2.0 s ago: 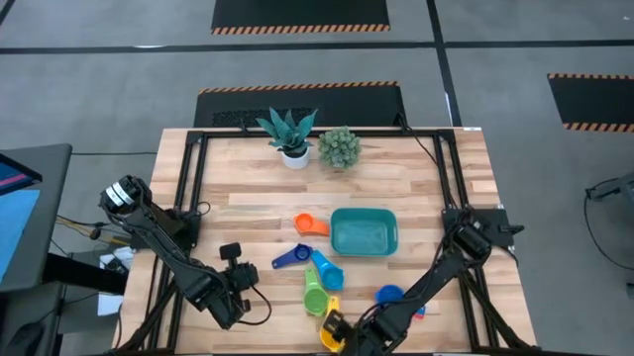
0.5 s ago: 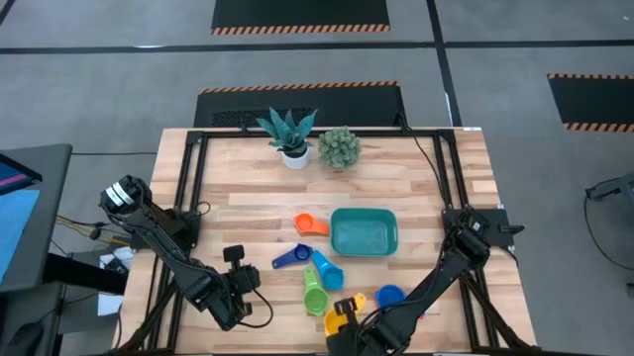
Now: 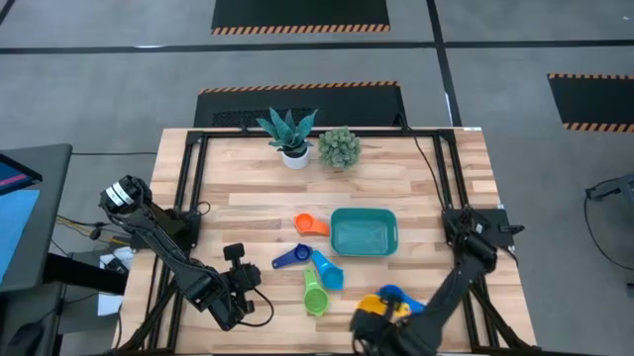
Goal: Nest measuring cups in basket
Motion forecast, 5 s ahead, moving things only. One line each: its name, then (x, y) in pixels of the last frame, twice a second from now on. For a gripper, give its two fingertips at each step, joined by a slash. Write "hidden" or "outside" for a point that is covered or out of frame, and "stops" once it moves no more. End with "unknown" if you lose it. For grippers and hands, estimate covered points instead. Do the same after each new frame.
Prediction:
yellow measuring cup: (380, 308) (405, 311) (423, 279) hidden hidden hidden hidden (397, 301) (396, 301) stops
robot's right gripper: (360, 322)/(360, 321) (387, 318)/(387, 318) (401, 287)/(401, 287) (382, 301)/(383, 301) (382, 308)/(384, 306) (382, 310)/(385, 305) (383, 312)/(388, 305) (396, 293)/(400, 287) (415, 277)/(415, 277) (414, 294)/(415, 293) (410, 310)/(411, 309)

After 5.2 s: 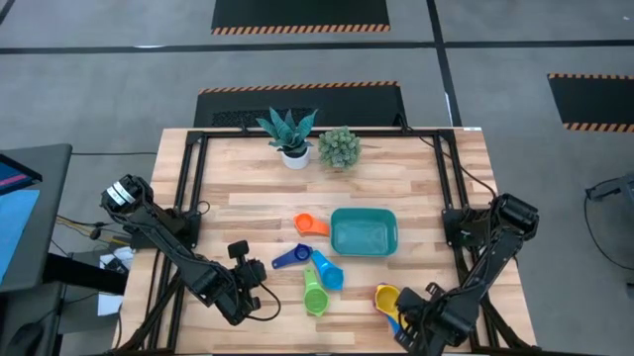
robot's left gripper: (264, 270)/(264, 270) (282, 293)/(282, 293) (340, 311)/(340, 311) (372, 330)/(372, 330) (378, 324)/(378, 324) (378, 324)/(378, 324) (378, 323)/(378, 323) (346, 309)/(346, 309) (299, 286)/(299, 286) (266, 277)/(266, 277) (268, 275)/(268, 275)
robot's right gripper: (408, 317)/(409, 316) (407, 329)/(408, 328) (413, 324)/(414, 323) (414, 315)/(415, 314) (410, 316)/(411, 315) (405, 322)/(406, 321) (401, 320)/(402, 319) (404, 316)/(405, 315) (389, 308)/(389, 307) (386, 307)/(387, 306) (346, 299)/(346, 297)

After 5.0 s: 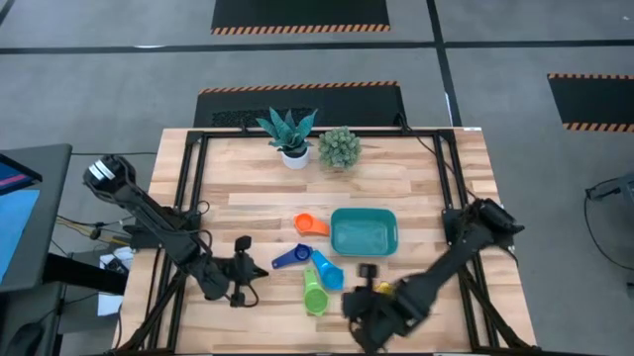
green measuring cup: (315, 295) (315, 295) (315, 295) (315, 295) (317, 295) (319, 292) (330, 296) (389, 305) (403, 295) stops
robot's left gripper: (268, 275)/(268, 275) (268, 274)/(268, 274) (268, 273)/(268, 273) (269, 272)/(269, 272) (269, 273)/(269, 273) (269, 272)/(269, 272) (270, 269)/(270, 269) (270, 265)/(270, 265) stops
robot's right gripper: (346, 299)/(346, 297) (332, 309)/(331, 305) (324, 324)/(315, 309) (325, 320)/(316, 305) (326, 316)/(320, 305) (312, 322)/(311, 320) (313, 314)/(314, 313) (367, 317)/(367, 316) (383, 304)/(383, 303) (379, 298)/(380, 297) (376, 301)/(379, 299)

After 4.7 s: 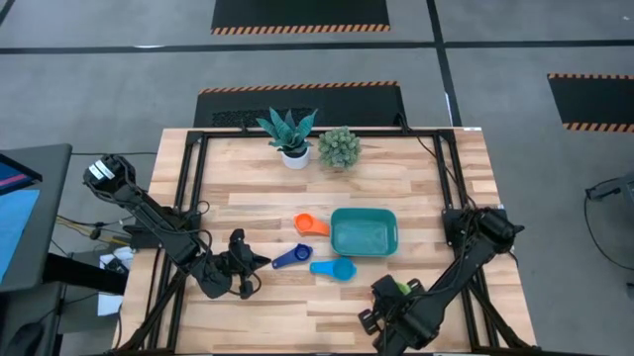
robot's right gripper: (379, 298)/(380, 297) (375, 303)/(378, 301) (373, 307)/(380, 301) (375, 310)/(385, 300) (376, 310)/(386, 300) (374, 307)/(380, 300) (373, 301)/(378, 296) (374, 306)/(378, 301) (371, 305)/(375, 300) (378, 296)/(382, 291) (379, 298)/(383, 293)

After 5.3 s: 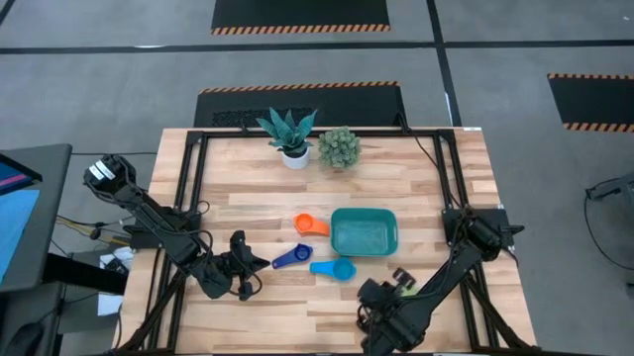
robot's right gripper: (374, 291)/(378, 286) (344, 285)/(345, 279) (342, 274)/(343, 268) (320, 297)/(321, 291) (309, 293)/(310, 286) (312, 291)/(313, 279) (311, 294)/(312, 281) (311, 294)/(312, 282) (313, 290)/(313, 289) (344, 289)/(344, 289) (377, 315)/(377, 314)

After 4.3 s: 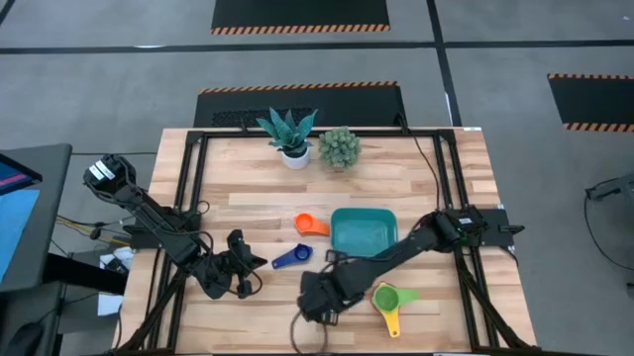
robot's right gripper: (323, 289)/(323, 289) (368, 311)/(368, 311) (385, 302)/(385, 302) (403, 281)/(403, 281) (389, 285)/(389, 285) (388, 292)/(388, 290) (388, 297)/(388, 292) (385, 303)/(386, 293) (385, 283)/(386, 271) (405, 270)/(405, 269) (403, 278)/(403, 278)

